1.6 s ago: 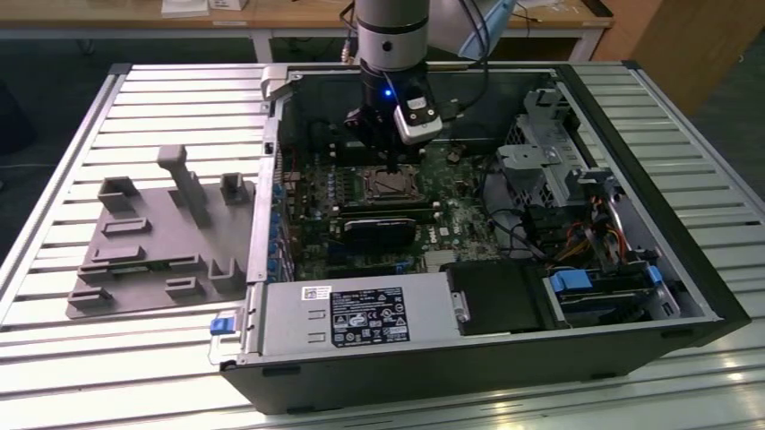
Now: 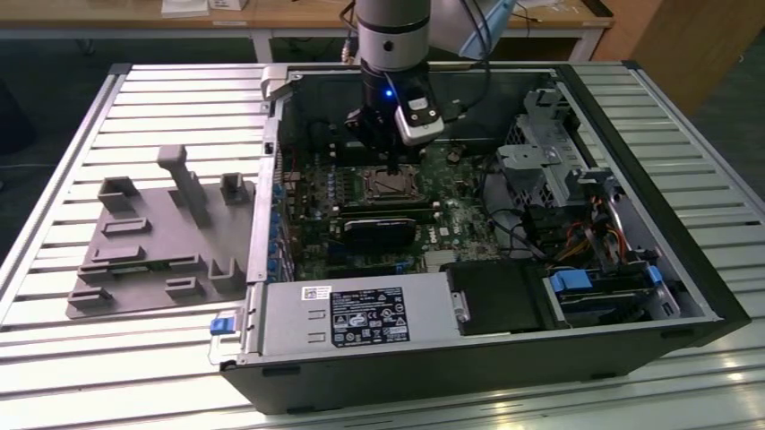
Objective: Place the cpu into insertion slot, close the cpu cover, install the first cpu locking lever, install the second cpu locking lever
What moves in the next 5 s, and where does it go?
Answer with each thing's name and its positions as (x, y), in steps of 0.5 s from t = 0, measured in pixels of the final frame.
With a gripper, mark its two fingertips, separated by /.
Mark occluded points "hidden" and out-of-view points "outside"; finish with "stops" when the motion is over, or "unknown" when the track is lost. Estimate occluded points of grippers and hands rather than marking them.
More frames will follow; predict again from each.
gripper: (393, 175)/(393, 175) (394, 179)/(394, 179) (394, 183)/(394, 183) (394, 187)/(394, 187) (392, 189)/(392, 189) (391, 189)/(391, 189) (389, 193)/(389, 193) (387, 195)/(387, 195) stops

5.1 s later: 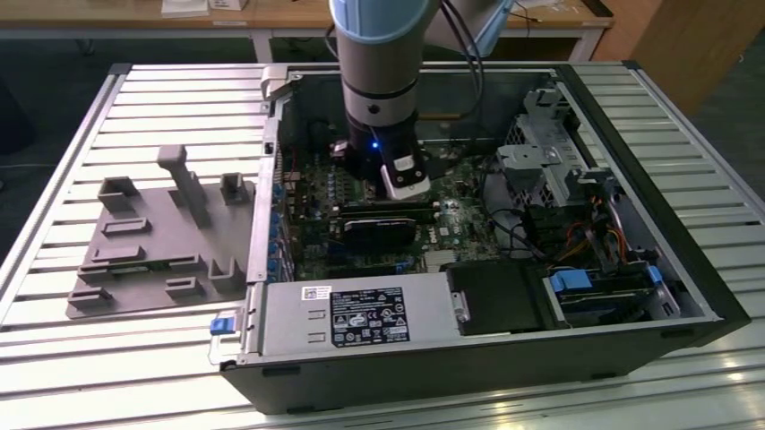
gripper: (382, 197)/(381, 197) (380, 197)/(380, 197) (379, 199)/(378, 199) (376, 200)/(376, 200) (375, 201)/(375, 201) (374, 202)/(374, 202) (373, 203)/(373, 203) (372, 203)/(372, 203) (371, 204)/(371, 204) (368, 203)/(368, 203) (366, 201)/(365, 201)

